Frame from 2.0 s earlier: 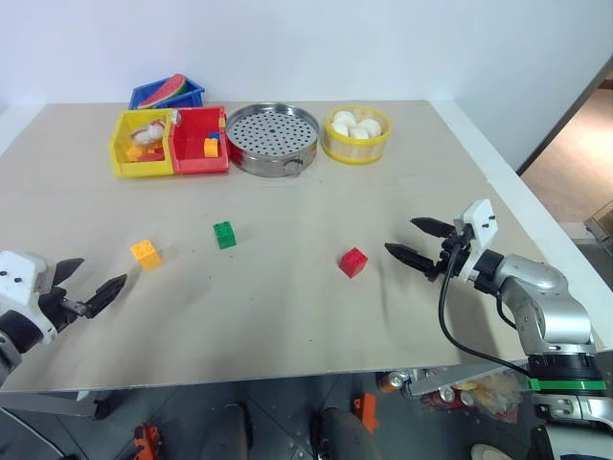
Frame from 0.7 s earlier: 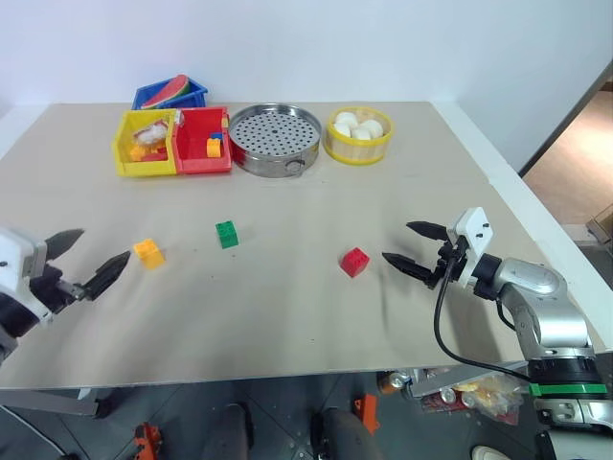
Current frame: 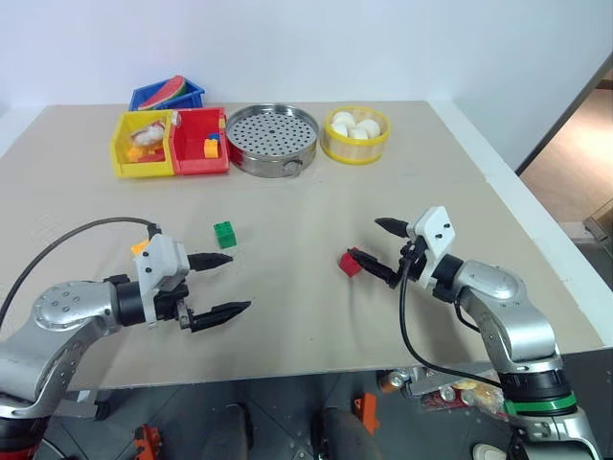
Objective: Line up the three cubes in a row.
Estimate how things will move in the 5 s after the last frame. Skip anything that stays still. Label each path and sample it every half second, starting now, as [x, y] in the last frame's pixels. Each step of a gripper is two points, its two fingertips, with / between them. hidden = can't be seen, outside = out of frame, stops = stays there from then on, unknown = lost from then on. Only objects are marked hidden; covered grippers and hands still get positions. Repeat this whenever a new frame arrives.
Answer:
red cube: [352, 263] [352, 262] [352, 261] [344, 257] [299, 256] [299, 264] stops
left gripper: [233, 259]/[251, 303] [246, 265]/[263, 310] [254, 272]/[270, 317] [250, 270]/[268, 312] [221, 263]/[246, 296] [218, 263]/[246, 294] [212, 253]/[242, 283] [183, 198]/[209, 232] [206, 208]/[217, 234] [218, 218]/[229, 244] [225, 228]/[235, 247]
right gripper: [374, 220]/[347, 250] [362, 234]/[334, 259] [359, 245]/[332, 265] [351, 250]/[331, 264] [300, 244]/[292, 267] [298, 251]/[293, 275] [291, 239]/[295, 276] [282, 216]/[284, 260] [285, 212]/[284, 255] [298, 210]/[293, 254] [300, 209]/[295, 252]

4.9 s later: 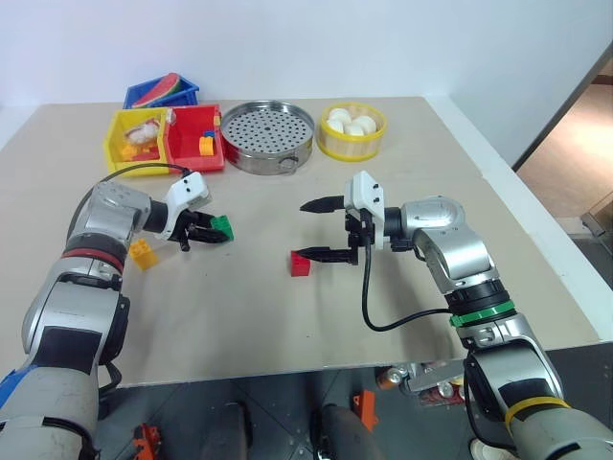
green cube: [222, 228] [252, 275] [251, 269] stops
left gripper: [218, 219]/[230, 238] [252, 263]/[258, 287] [251, 256]/[258, 280] [252, 254]/[258, 281] [255, 253]/[258, 286] [251, 241]/[253, 279] [152, 194]/[193, 215] [86, 230]/[142, 225] [94, 238]/[147, 231] [116, 246]/[158, 241] [129, 250]/[156, 248]
right gripper: [300, 209]/[295, 252] [299, 209]/[295, 252] [297, 210]/[294, 253] [298, 212]/[294, 256] [300, 218]/[295, 260] [301, 220]/[296, 262] [297, 205]/[293, 246] [300, 211]/[297, 253] [305, 212]/[303, 254] [310, 212]/[307, 253] [312, 210]/[308, 251]

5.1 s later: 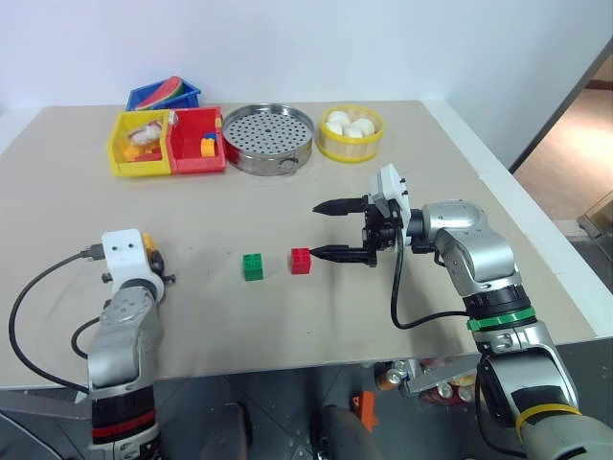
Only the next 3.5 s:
yellow cube: [144, 247] [190, 256] [205, 264] [209, 270] [200, 275] stops
left gripper: [131, 251]/[155, 249] [178, 255]/[199, 267] [195, 260]/[211, 279] [201, 264]/[212, 285] [192, 267]/[202, 288] [193, 265]/[200, 290] [195, 250]/[196, 290] [176, 231]/[184, 273]
right gripper: [312, 210]/[308, 251] [312, 206]/[308, 248] [314, 202]/[310, 244] [319, 204]/[315, 247] [321, 207]/[317, 249] [321, 207]/[317, 250] [323, 205]/[318, 247] [328, 190]/[320, 230]

